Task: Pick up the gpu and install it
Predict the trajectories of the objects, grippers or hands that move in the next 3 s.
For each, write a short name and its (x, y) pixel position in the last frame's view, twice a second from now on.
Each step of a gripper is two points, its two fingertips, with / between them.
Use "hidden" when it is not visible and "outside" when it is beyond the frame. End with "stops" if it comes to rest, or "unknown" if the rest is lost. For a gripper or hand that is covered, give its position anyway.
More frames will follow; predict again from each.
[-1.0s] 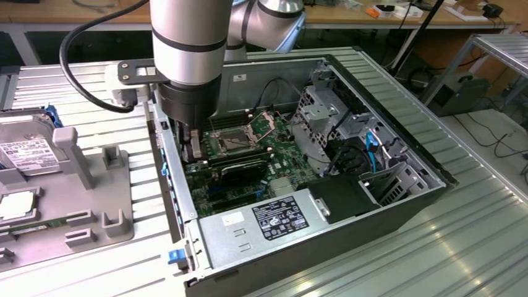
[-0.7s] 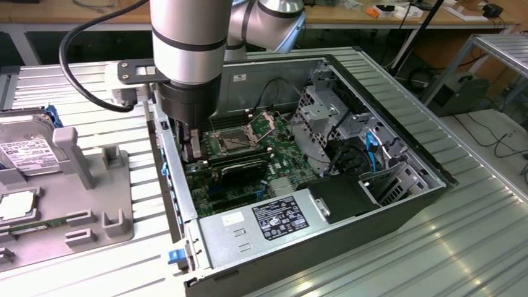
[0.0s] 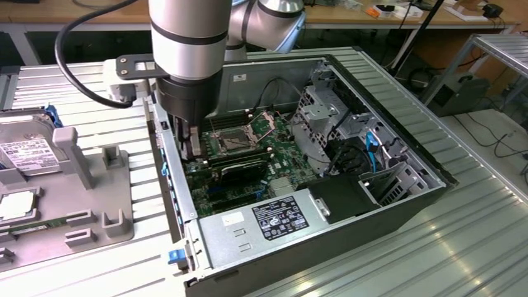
gripper: (187, 158)/(187, 158) (186, 159)/(186, 159) (186, 160)/(186, 160) (186, 161)/(186, 161) (186, 162)/(186, 163) (190, 160)/(190, 161) (198, 159)/(198, 159)

